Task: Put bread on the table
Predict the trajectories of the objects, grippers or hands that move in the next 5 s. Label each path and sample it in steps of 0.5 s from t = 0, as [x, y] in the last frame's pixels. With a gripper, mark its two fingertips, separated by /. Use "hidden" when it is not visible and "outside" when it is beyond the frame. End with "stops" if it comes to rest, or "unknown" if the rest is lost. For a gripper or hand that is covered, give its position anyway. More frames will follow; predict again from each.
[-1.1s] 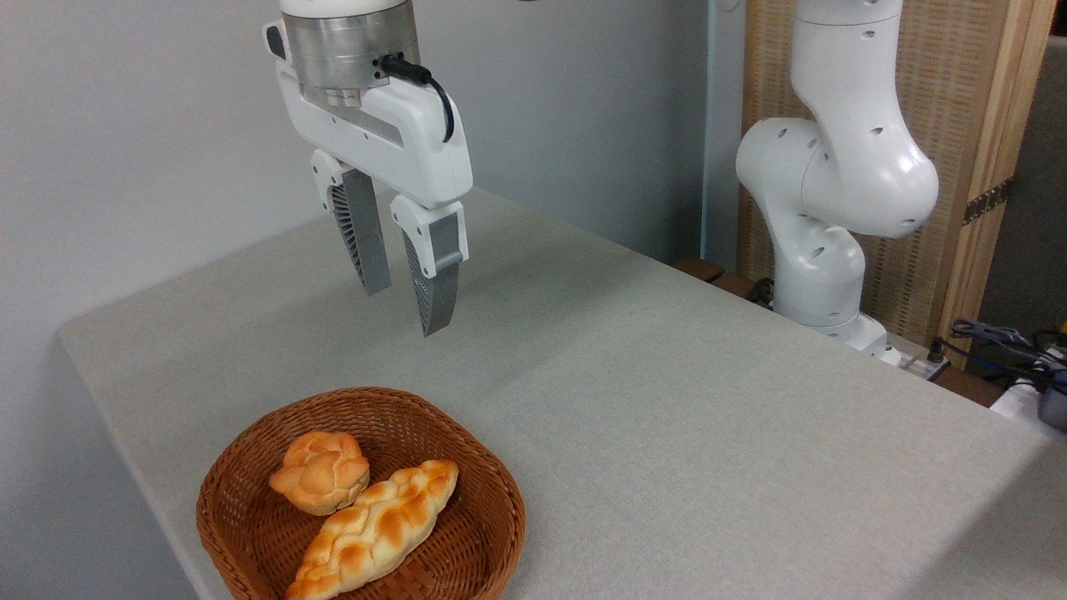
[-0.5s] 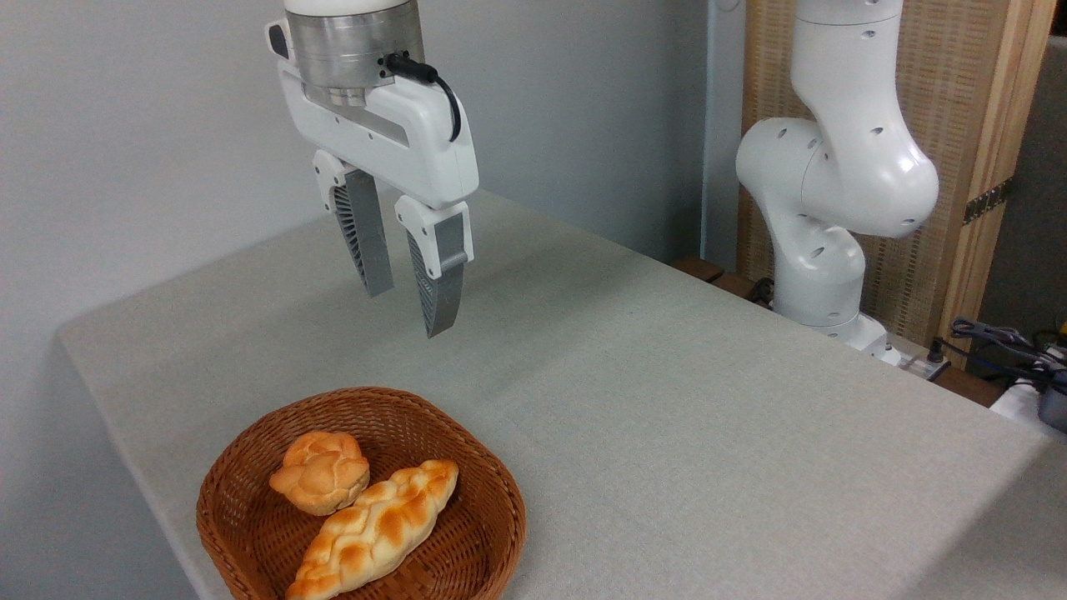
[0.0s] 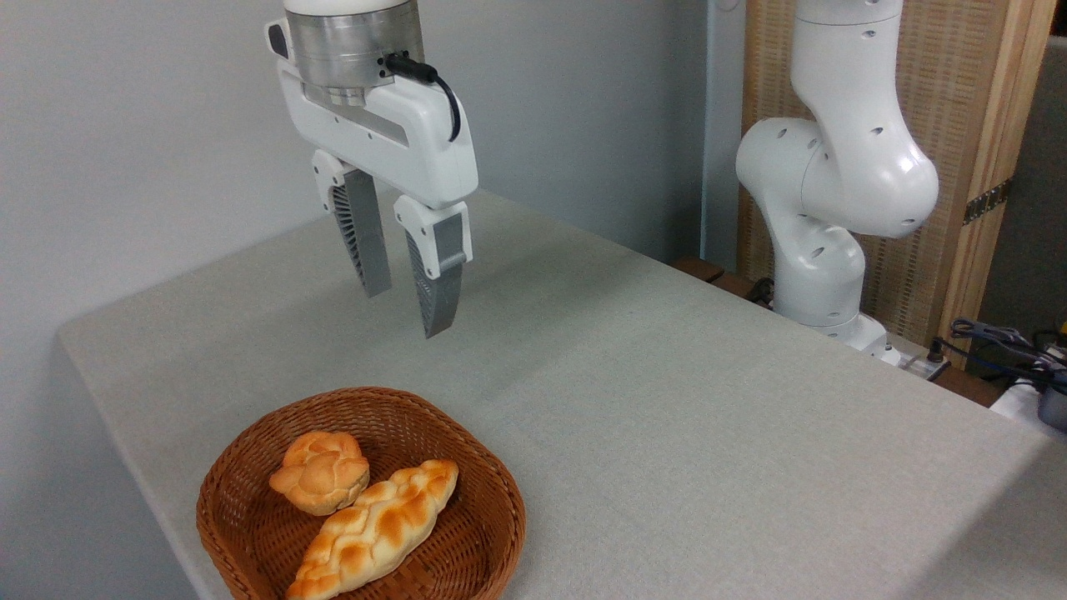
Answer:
round bread roll: [322, 472] [322, 472] [319, 470] [313, 467] [317, 473] [317, 472] [332, 431] [411, 375] [475, 362] [504, 373] [510, 375]
robot gripper: [378, 292]/[437, 332] [298, 368]/[352, 417] [305, 429]/[353, 474] [307, 443]/[348, 487] [310, 452]/[342, 483] [312, 455]/[337, 478] [325, 410]/[351, 433] [403, 354]/[429, 376] [456, 330]/[482, 356] [469, 322]/[497, 354] [431, 299]/[466, 336]

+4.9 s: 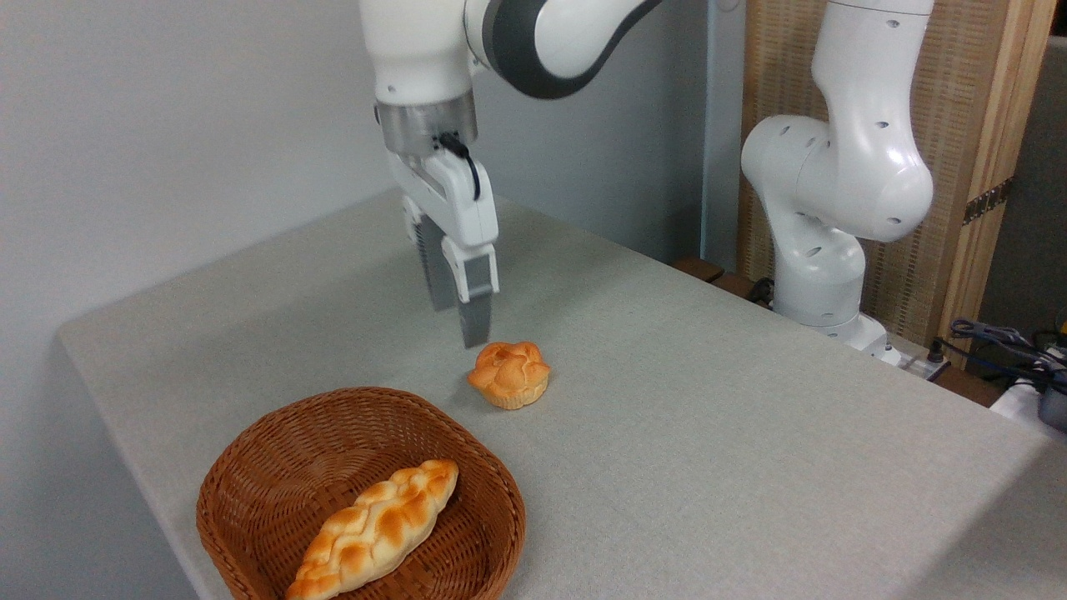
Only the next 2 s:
robot gripper: [445, 307]/[477, 343] [377, 267]/[422, 307] [358, 268]/[412, 307] [368, 267]/[422, 306] [378, 265]/[432, 305]

